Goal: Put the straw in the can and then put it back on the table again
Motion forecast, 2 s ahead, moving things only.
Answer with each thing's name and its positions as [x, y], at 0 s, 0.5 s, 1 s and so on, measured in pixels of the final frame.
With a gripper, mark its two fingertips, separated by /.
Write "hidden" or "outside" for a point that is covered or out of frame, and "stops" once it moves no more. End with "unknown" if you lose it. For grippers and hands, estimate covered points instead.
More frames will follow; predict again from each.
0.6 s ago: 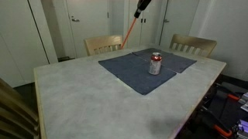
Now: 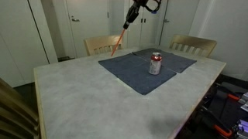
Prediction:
orange straw: [119, 42] [124, 48] [126, 52] [131, 58] [136, 65]
gripper: [125, 28]/[125, 28] [130, 35]/[129, 35] [132, 39]/[132, 39] [131, 39]/[131, 36] [131, 29]/[131, 26]

